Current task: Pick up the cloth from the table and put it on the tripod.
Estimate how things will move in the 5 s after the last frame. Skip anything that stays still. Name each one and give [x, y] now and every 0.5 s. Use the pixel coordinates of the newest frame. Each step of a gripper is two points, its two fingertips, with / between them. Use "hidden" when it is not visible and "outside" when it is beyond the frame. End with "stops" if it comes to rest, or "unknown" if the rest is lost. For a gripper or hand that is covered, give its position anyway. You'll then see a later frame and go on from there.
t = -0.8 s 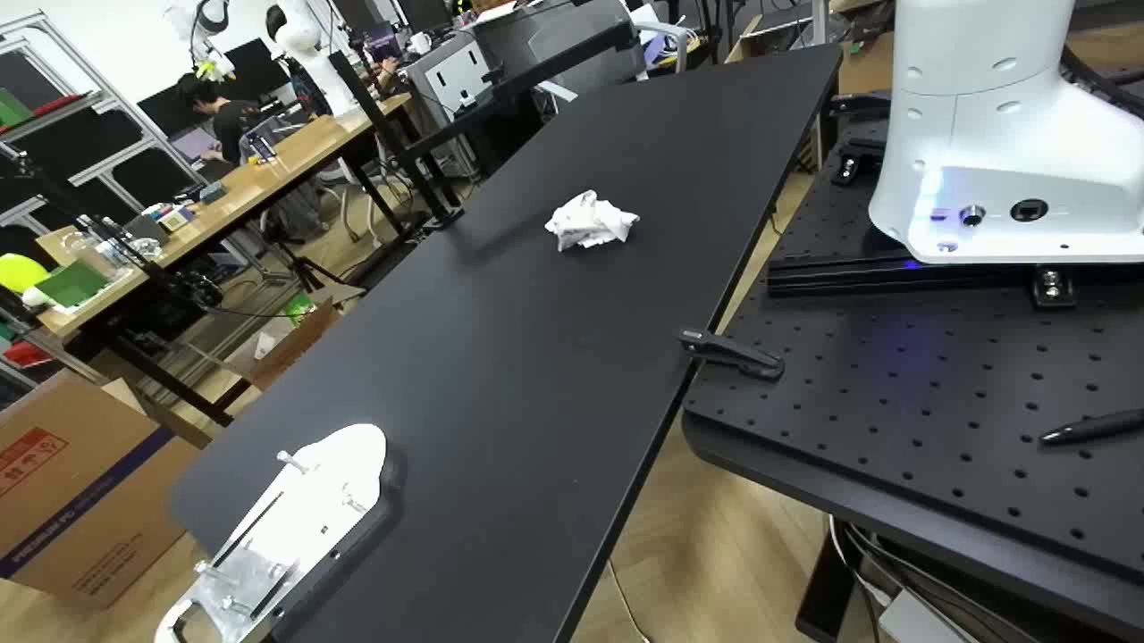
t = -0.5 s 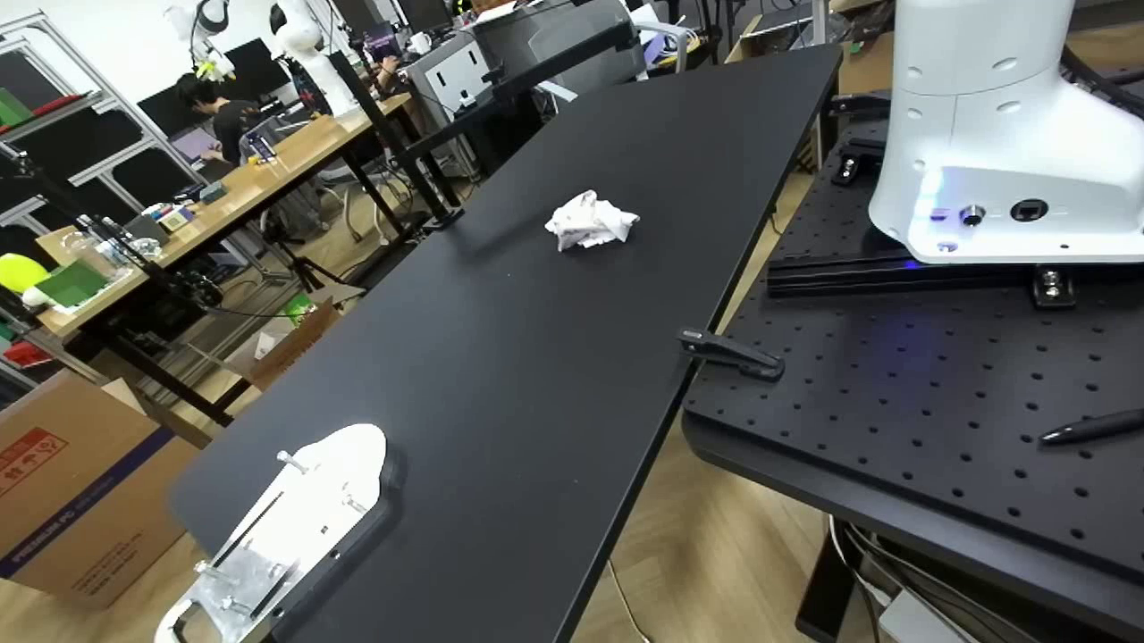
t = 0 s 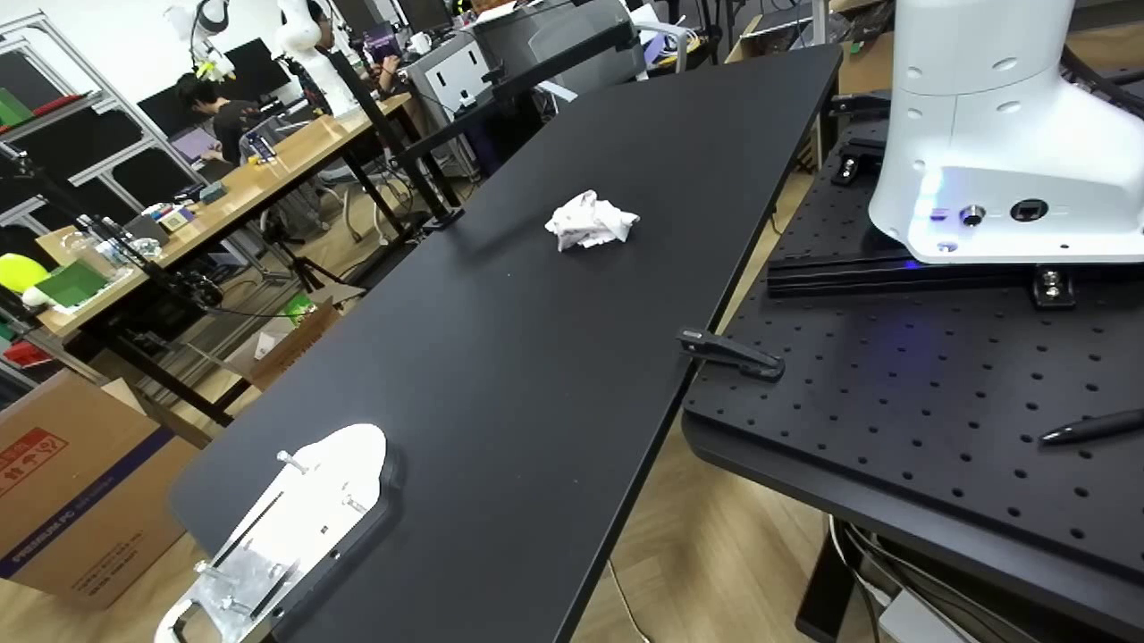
white patterned cloth: [592, 220] [592, 220] [592, 220] [592, 220] [592, 220] [592, 220] [592, 220] [592, 220] [592, 222] [593, 207] [589, 154]
black robot gripper: outside outside outside [532, 56]/[566, 10] [556, 121]/[586, 79] [579, 187]/[606, 147] [586, 203]/[606, 171] [591, 215]/[604, 191] [596, 220]/[602, 209] [591, 191]/[594, 184] outside

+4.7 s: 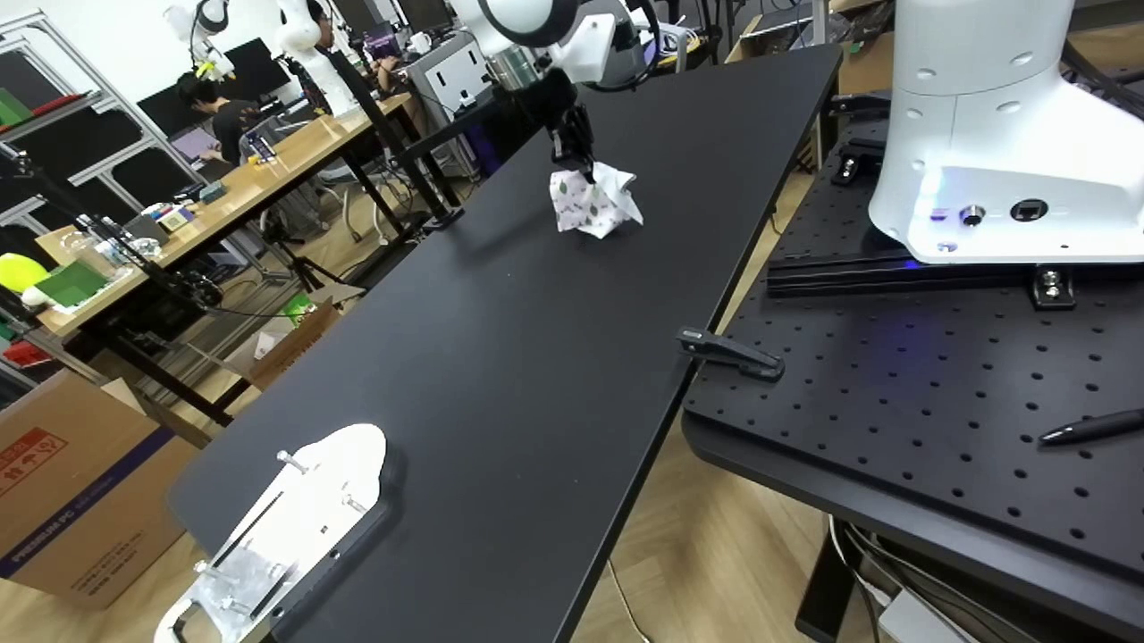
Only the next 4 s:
white patterned cloth: [594, 200] [586, 131] [579, 62] [578, 18] [591, 25] [604, 32] stops

